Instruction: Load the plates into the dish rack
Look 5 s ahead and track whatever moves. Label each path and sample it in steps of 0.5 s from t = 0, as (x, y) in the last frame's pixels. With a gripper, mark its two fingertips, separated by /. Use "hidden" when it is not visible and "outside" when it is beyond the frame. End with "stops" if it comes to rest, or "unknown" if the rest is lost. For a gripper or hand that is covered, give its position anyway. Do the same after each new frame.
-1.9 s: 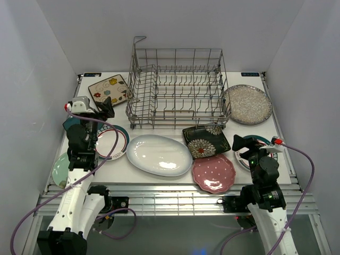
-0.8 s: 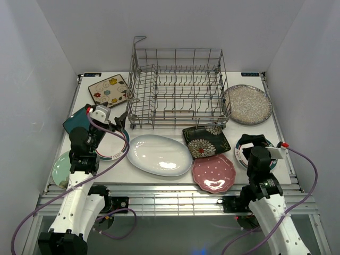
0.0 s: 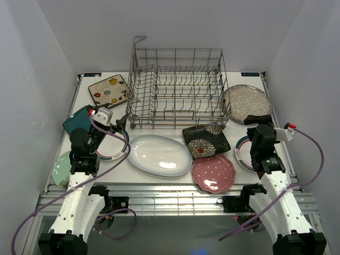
robot's right gripper: (250, 116)/(256, 130) (255, 112)/(258, 126) (251, 115)/(253, 129) (252, 112)/(254, 126) (253, 116)/(257, 131) (250, 119)/(254, 135) (249, 114)/(252, 128) (248, 110)/(250, 124) (249, 109)/(251, 124) (255, 122)/(259, 140) (261, 143)/(266, 161)

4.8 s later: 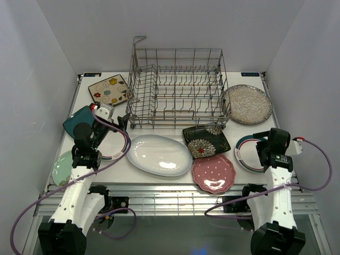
white plate with green and red rim: (256, 154) (256, 154) (256, 154) (256, 154) (256, 154) (256, 154) (256, 153) (256, 147) (255, 143) (252, 143) (249, 145)
robot's left gripper: (112, 104)/(129, 113) (116, 107)/(132, 117) (116, 108)/(133, 117) (118, 108)/(134, 118) (133, 109)/(144, 123) (137, 112)/(147, 127) (137, 114)/(147, 129) stops
robot's right gripper: (257, 136)/(262, 154) (260, 152)/(266, 170) (262, 159)/(268, 178) (256, 158)/(261, 176) (251, 161)/(257, 178) (250, 162)/(256, 180) (247, 159)/(253, 176) (247, 150)/(252, 167) (247, 151)/(250, 163) (248, 159)/(248, 163) (249, 162)/(249, 163)

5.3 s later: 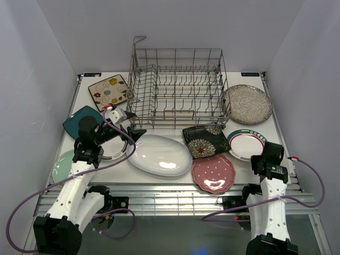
white plate with green and red rim: (248, 146) (255, 146) (258, 147) (261, 140) (264, 130) (268, 116) (266, 99) (248, 84) (234, 73) (222, 64) (218, 56)
robot's left gripper: (136, 114)/(146, 130) (136, 114)/(146, 130) (136, 115)/(146, 130) (136, 115)/(147, 130) (135, 114)/(146, 129) (135, 114)/(146, 128) (134, 114)/(145, 128) (132, 113)/(144, 125) (130, 111)/(143, 123) (128, 111)/(142, 122) (127, 111)/(141, 121)
robot's right gripper: (253, 161)/(253, 161) (263, 159)/(263, 159) (266, 158)/(266, 158) (268, 155)/(268, 155) (273, 144)/(273, 145) (278, 127)/(278, 128) (275, 111)/(276, 111) (262, 95)/(262, 95) (244, 78)/(244, 79) (234, 69)/(234, 69) (231, 61)/(232, 62)

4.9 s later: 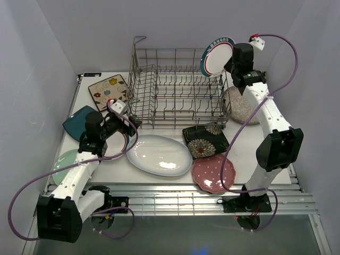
white plate with green and red rim: (218, 57) (218, 56) (219, 57) (219, 55) (220, 55) (220, 55) (219, 56) (217, 58) (214, 62) (214, 65) (214, 66)
robot's left gripper: (127, 111)/(141, 121) (124, 109)/(139, 118) (121, 107)/(137, 114) (119, 107)/(135, 113) stops
robot's right gripper: (231, 63)/(231, 63) (231, 59)/(231, 59) (231, 60)/(231, 60) (231, 58)/(232, 58) (231, 56)/(231, 56) (229, 59)/(229, 59) (223, 56)/(224, 56) (221, 57)/(221, 57) (217, 63)/(218, 63) (217, 65)/(217, 65) (216, 68)/(216, 68)

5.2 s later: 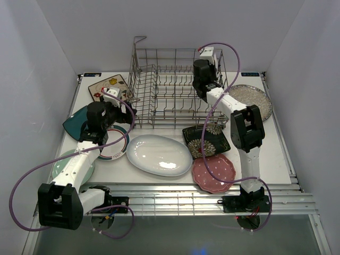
robot's right gripper: (215, 70)/(215, 70) (212, 72)/(216, 72) (213, 69)/(222, 70) (212, 75)/(230, 77) (219, 83)/(236, 88) (228, 97)/(244, 105) (239, 109)/(251, 119) (246, 116)/(254, 129) (247, 117)/(252, 131) (248, 119)/(250, 132) (251, 114)/(252, 128)

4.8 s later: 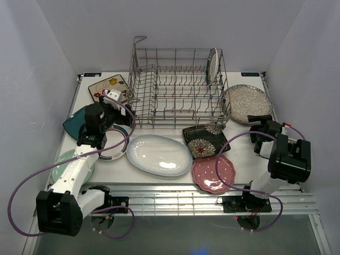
large speckled grey plate: (248, 105) (248, 104) (248, 104) (246, 103) (246, 103) (248, 106) (251, 110) (254, 117) (254, 120) (256, 125) (256, 127)
robot's left gripper: (118, 105)/(135, 111) (118, 105)/(134, 111) (118, 105)/(134, 111) (118, 105)/(134, 111) (118, 105)/(134, 111) (119, 105)/(135, 112) (129, 106)/(142, 116) (144, 101)/(154, 116) (178, 104)/(185, 123) (209, 111)/(211, 131) (231, 125)/(229, 145)
robot's right gripper: (249, 116)/(251, 130) (254, 111)/(254, 125) (254, 109)/(254, 122) (253, 115)/(253, 119) (252, 119)/(252, 120) (256, 121)/(256, 122) (259, 126)/(259, 126) (262, 133)/(262, 134) (264, 135)/(264, 136) (265, 139)/(266, 140) (266, 142)/(266, 142)

